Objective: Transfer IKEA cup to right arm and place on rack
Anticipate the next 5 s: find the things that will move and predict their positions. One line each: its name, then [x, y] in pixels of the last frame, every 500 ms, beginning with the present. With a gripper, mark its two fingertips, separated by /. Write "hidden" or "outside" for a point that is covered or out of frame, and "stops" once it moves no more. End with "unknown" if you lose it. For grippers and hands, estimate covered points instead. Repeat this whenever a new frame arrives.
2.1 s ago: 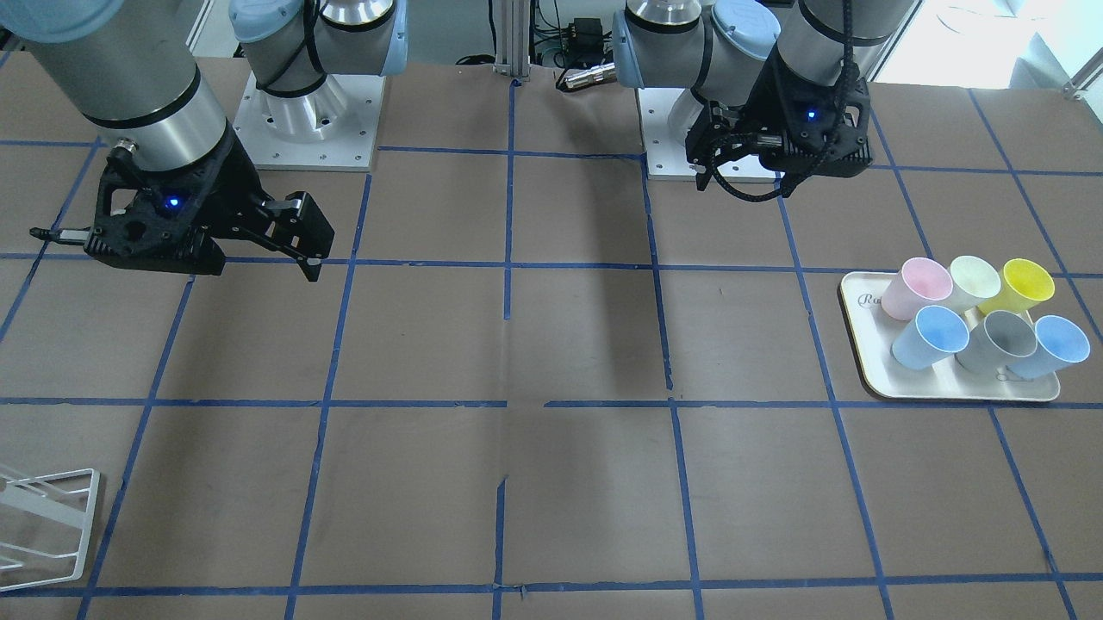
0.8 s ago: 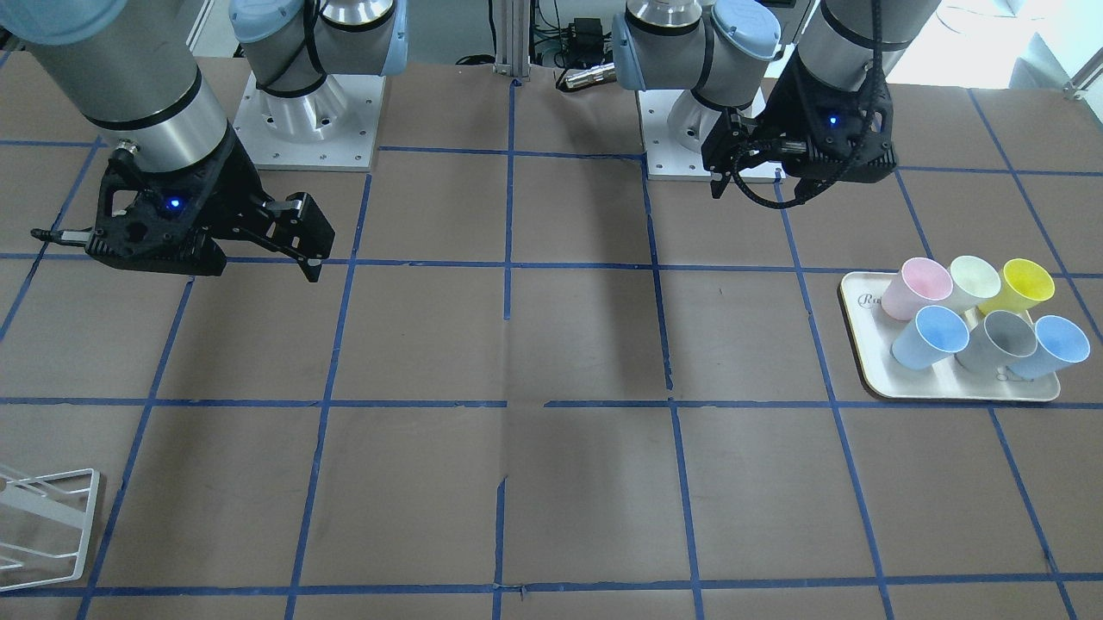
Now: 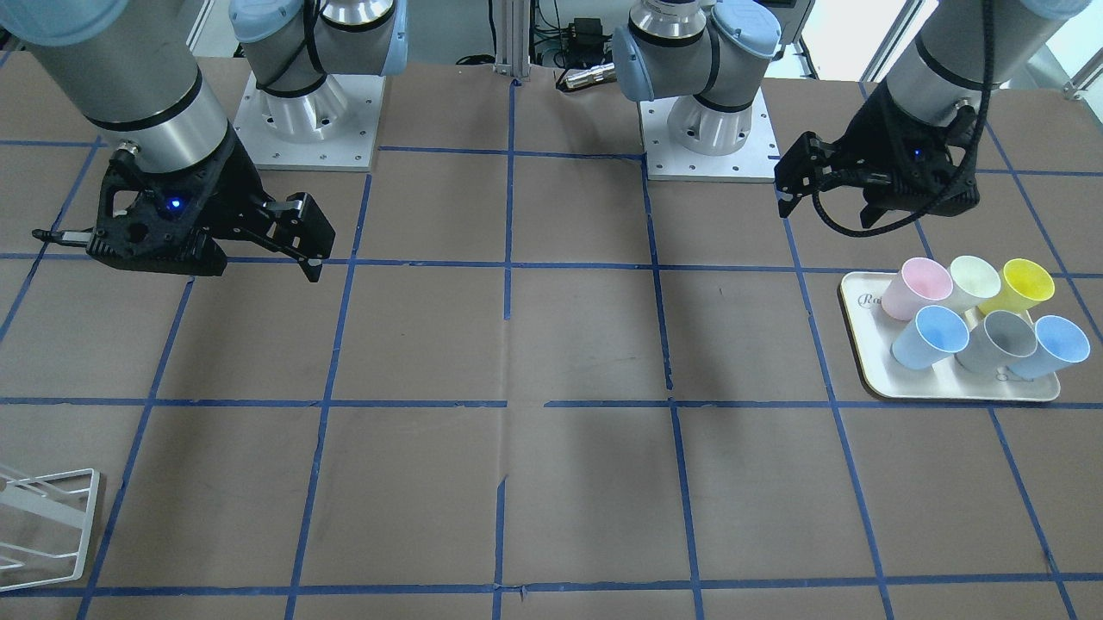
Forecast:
light blue plastic cup: [929, 338] [929, 338] [929, 338] [929, 338] [929, 338] [929, 338] [929, 338] [928, 336] [928, 334] [927, 332] [831, 266]
robot's left gripper: [859, 223]/[784, 213] [932, 249]/[861, 228] [984, 293]/[918, 267] [1018, 328]/[964, 300] [1015, 363]/[970, 334] [993, 368]/[953, 340] [979, 357]/[942, 329] [970, 354]/[943, 334] [954, 347]/[952, 346] [956, 344]/[955, 343] [881, 290]/[880, 289]

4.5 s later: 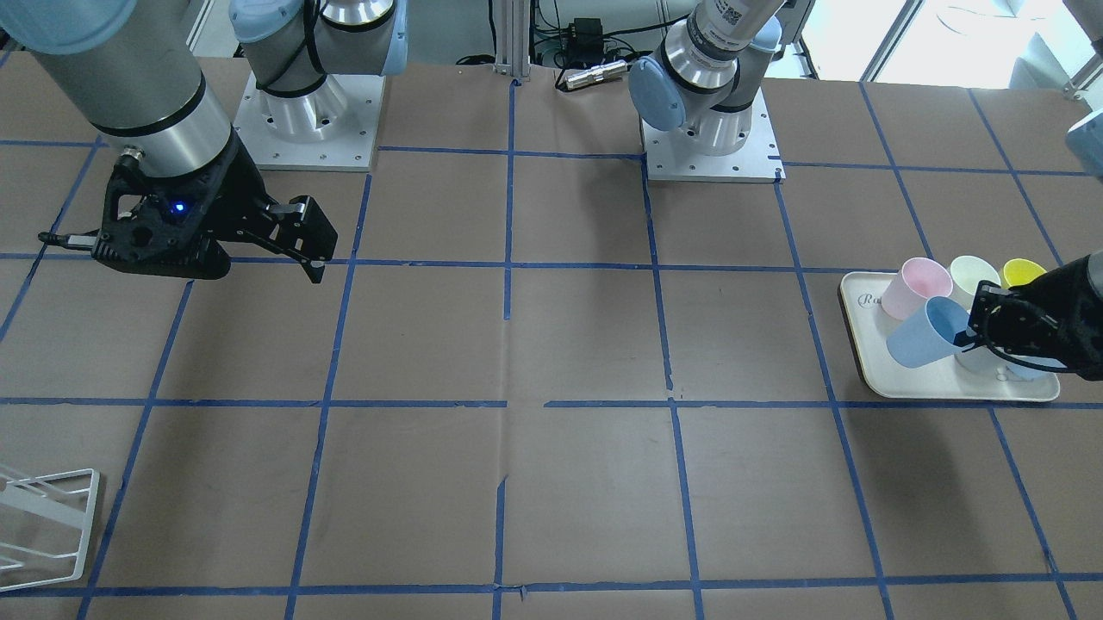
light blue plastic cup: [927, 332] [829, 265] [731, 199] [619, 176] [554, 165] [495, 155] [455, 131] [448, 85] [449, 73] [452, 67] [452, 55]
robot's left gripper: [956, 344]/[955, 343] [879, 289]/[878, 288] [758, 210]/[758, 209] [636, 188]/[636, 187] [522, 192]/[522, 191] [484, 191]/[484, 190] [475, 138]/[474, 137] [470, 100]/[470, 98] [473, 94]/[473, 93] [476, 102]/[476, 101] [476, 83]/[476, 81]
robot's right gripper: [313, 274]/[229, 268] [311, 277]/[228, 272] [303, 269]/[232, 277] [320, 209]/[273, 243] [360, 107]/[332, 165] [368, 54]/[341, 145] [358, 74]/[322, 178] [373, 71]/[332, 177] [403, 30]/[364, 135] [419, 23]/[391, 121] [427, 19]/[402, 114]

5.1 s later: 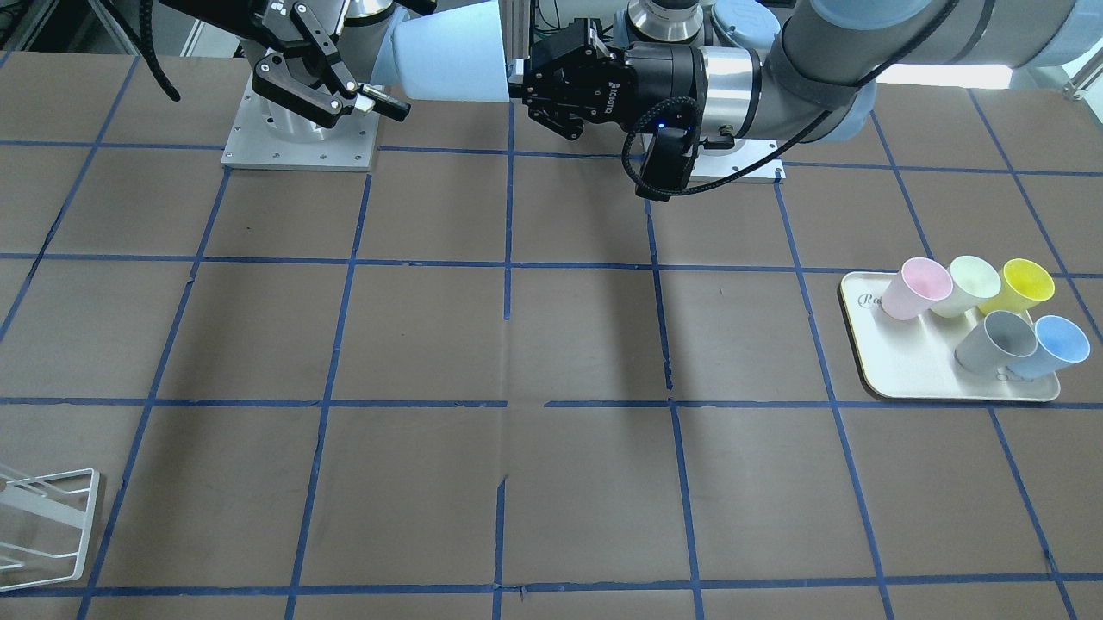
light blue plastic cup: [452, 53] [452, 51] [452, 49] [452, 47] [446, 58] [440, 70] [422, 89] [282, 182] [142, 276] [2, 369] [0, 393]
robot's left gripper: [476, 80]/[476, 79] [476, 76]/[476, 74] [476, 75]/[476, 73] [476, 75]/[476, 74] [478, 87]/[476, 59] [503, 100]/[503, 33] [544, 112]/[553, 47] [604, 138]/[609, 55] [697, 190]/[655, 138] [812, 227]/[746, 201] [872, 242]/[798, 240]
robot's right gripper: [428, 18]/[403, 113] [433, 16]/[410, 110] [436, 7]/[413, 100] [442, 18]/[424, 91] [443, 21]/[426, 89] [440, 25]/[423, 93] [410, 54]/[389, 120] [284, 146]/[247, 202] [121, 231]/[67, 277] outside outside

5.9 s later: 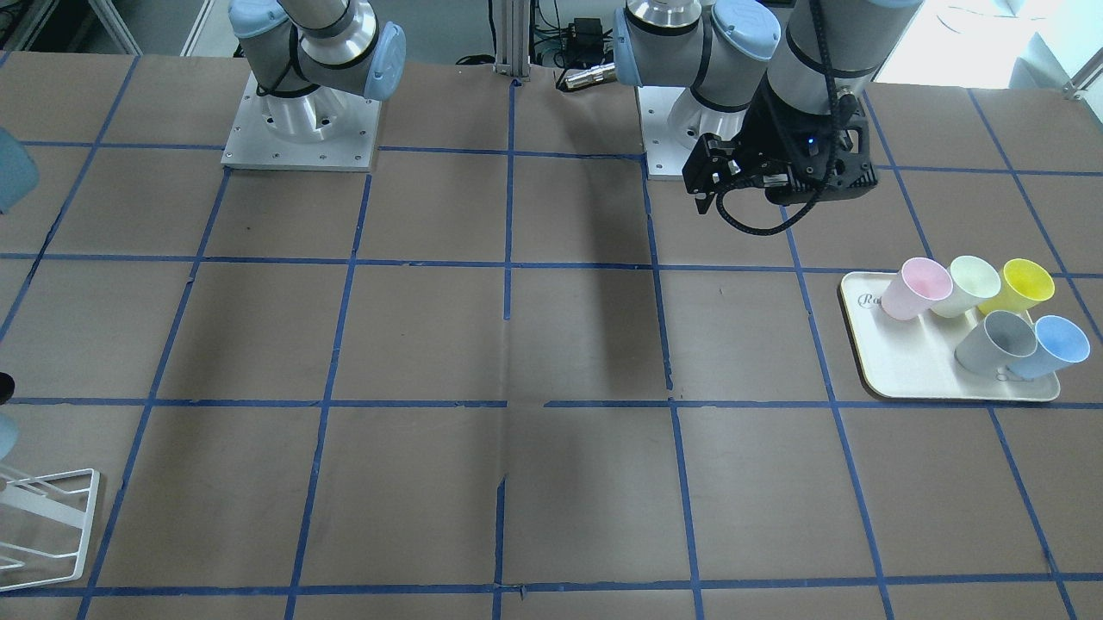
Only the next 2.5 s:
light blue plastic cup: [0, 436] [15, 454] stops
robot's left gripper: [781, 201]/[706, 208] [770, 201]/[695, 201] [771, 196]/[696, 193] [770, 190]/[695, 186] stops
robot's right gripper: outside outside outside [102, 361]/outside [264, 310]/[171, 310] [284, 272]/[197, 260]

